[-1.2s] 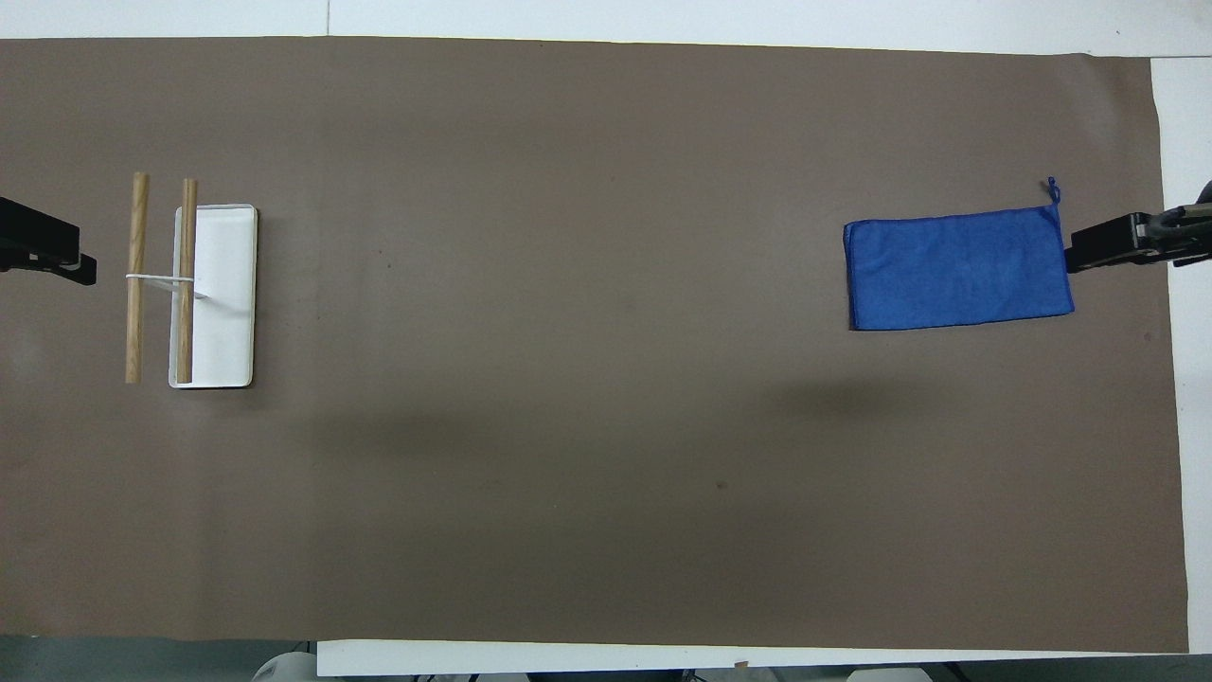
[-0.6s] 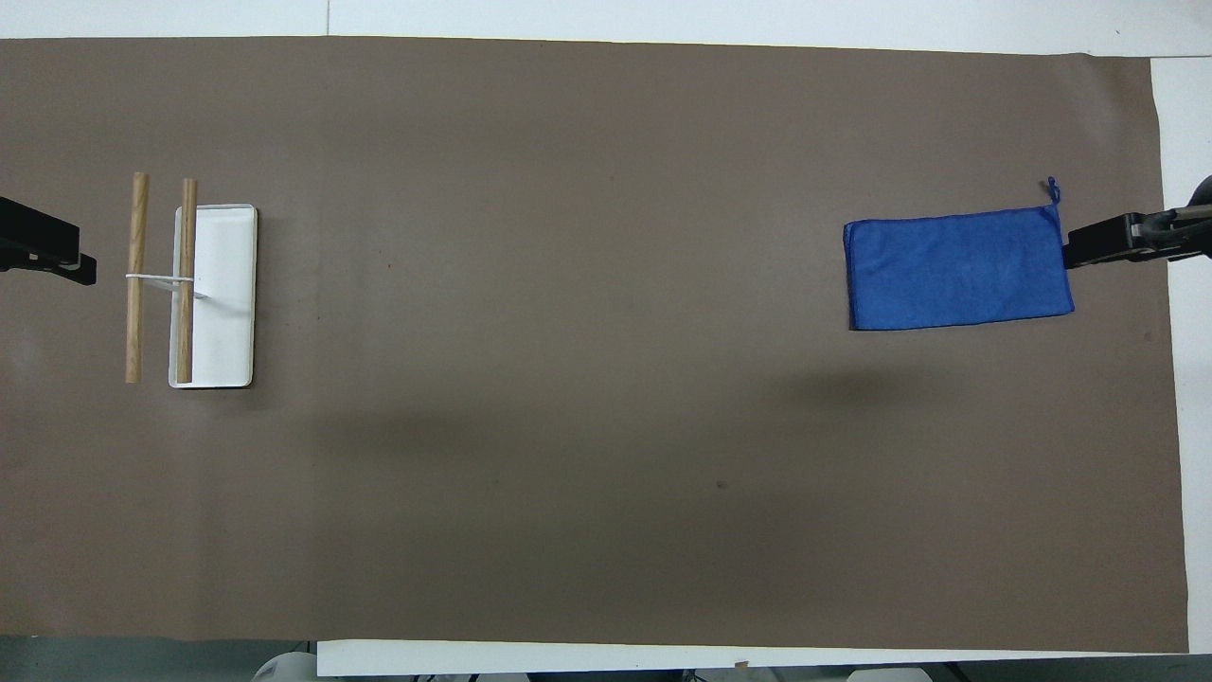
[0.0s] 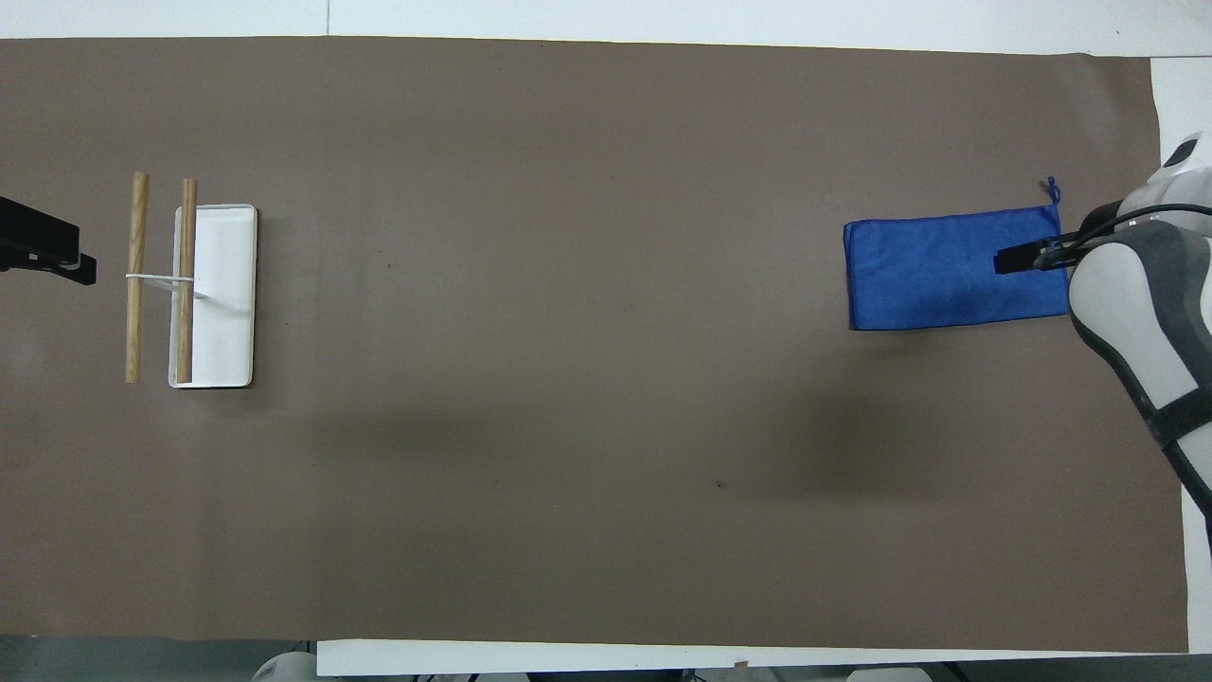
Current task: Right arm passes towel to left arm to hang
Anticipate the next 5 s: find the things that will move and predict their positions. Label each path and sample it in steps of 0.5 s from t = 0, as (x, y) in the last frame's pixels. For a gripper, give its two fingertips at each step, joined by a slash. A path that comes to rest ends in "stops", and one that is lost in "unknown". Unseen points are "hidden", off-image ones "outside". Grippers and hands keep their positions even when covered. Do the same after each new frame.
blue towel: (956, 269) (956, 269) (955, 270) (948, 272) (920, 283) (814, 305) (630, 310) (479, 305) (471, 307) stops
robot's left gripper: (83, 269)/outside (83, 269)/outside (83, 269)/outside (83, 269)/outside (83, 269)/outside (86, 269)/outside (146, 266)/(53, 313) (306, 253)/(269, 345) (375, 265)/(390, 354) (400, 266)/(421, 330) (410, 284)/(413, 290)
robot's right gripper: (1066, 253)/(996, 264) (1028, 249)/(966, 263) (1014, 259)/(964, 272) (992, 265)/(988, 266) (975, 265)/(971, 266) (829, 287)/(825, 285) (653, 283)/(650, 279) (508, 278)/(506, 273) (496, 279)/(495, 274) stops

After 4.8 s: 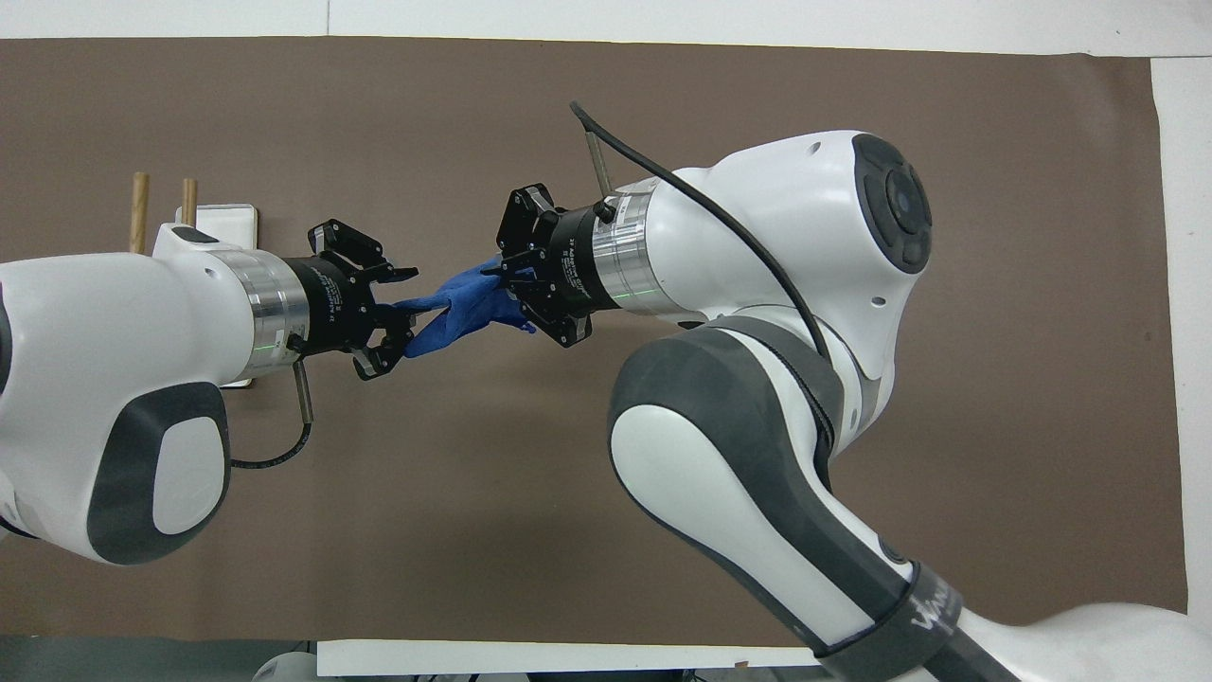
blue towel: (468, 307) (454, 307) (429, 311) (334, 292) (205, 269) (162, 252) (135, 244) (159, 251) (173, 257) (186, 261) (186, 261)
robot's left gripper: (407, 271)/(419, 303) (409, 285)/(410, 287) (404, 281)/(405, 284) (268, 242)/(269, 244) (136, 233)/(137, 235) (58, 209)/(58, 211) outside (47, 230)/(46, 232) (50, 252)/(49, 261) outside outside
robot's right gripper: (494, 280)/(492, 275) (494, 280)/(492, 275) (520, 302)/(497, 251) (718, 283)/(639, 248) (1010, 222)/(920, 217) (1173, 250)/(1078, 249) (1175, 251)/(1080, 250) (1188, 252)/(1092, 251) stops

